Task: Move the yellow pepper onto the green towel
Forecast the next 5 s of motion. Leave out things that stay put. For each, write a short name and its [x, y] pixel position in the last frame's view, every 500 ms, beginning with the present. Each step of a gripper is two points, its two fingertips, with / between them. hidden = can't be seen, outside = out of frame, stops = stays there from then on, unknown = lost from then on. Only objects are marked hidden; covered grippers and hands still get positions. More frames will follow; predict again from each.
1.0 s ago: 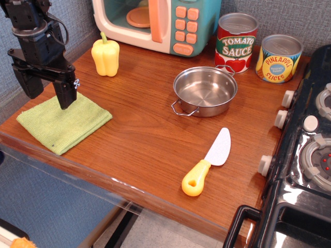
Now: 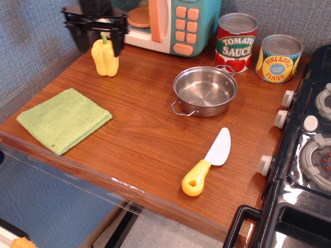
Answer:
yellow bell pepper: [105, 57] [106, 56] [107, 54] [107, 54] [103, 53] [99, 46] [70, 25] [45, 53] [34, 82] [34, 94] [42, 105]
black robot gripper: [83, 50]/[118, 55] [97, 46]/[128, 51] [96, 44]/[125, 50] [89, 43]/[120, 50] [86, 50]/[117, 57] [83, 51]/[113, 58] [53, 32]/[86, 36] [28, 58]/[62, 64] [16, 86]/[49, 95] [15, 96]/[49, 107] [20, 103]/[55, 114]

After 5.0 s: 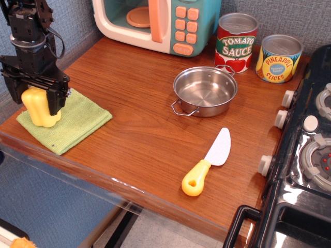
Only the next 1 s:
black robot gripper: [20, 103]/[55, 114] [17, 77]/[52, 84] [10, 63]/[45, 68]

